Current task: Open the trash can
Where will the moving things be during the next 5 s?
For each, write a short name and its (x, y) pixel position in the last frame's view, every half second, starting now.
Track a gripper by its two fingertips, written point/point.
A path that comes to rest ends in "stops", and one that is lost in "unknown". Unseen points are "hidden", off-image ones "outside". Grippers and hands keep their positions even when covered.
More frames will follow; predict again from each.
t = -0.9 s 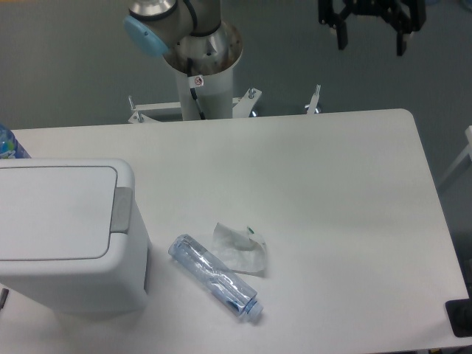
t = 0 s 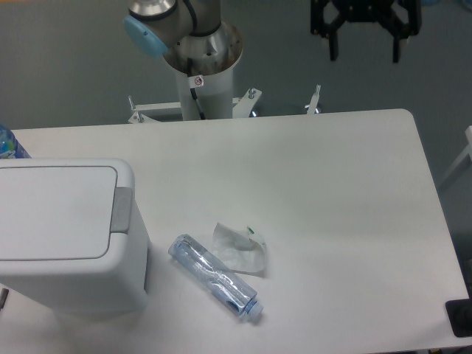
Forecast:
white trash can lid: (56, 212) (56, 212) (56, 212) (56, 212) (56, 212) (56, 212) (56, 212) (56, 212) (50, 207) (33, 199) (11, 200)
gripper: (398, 57)/(339, 56) (365, 91)/(303, 98) (278, 144)/(218, 147) (231, 179)/(171, 181) (213, 193)/(154, 194) (199, 202)/(140, 203) (193, 205)/(135, 207) (191, 208)/(133, 209) (188, 209)/(131, 210) (186, 211)/(129, 212) (187, 210)/(126, 210)

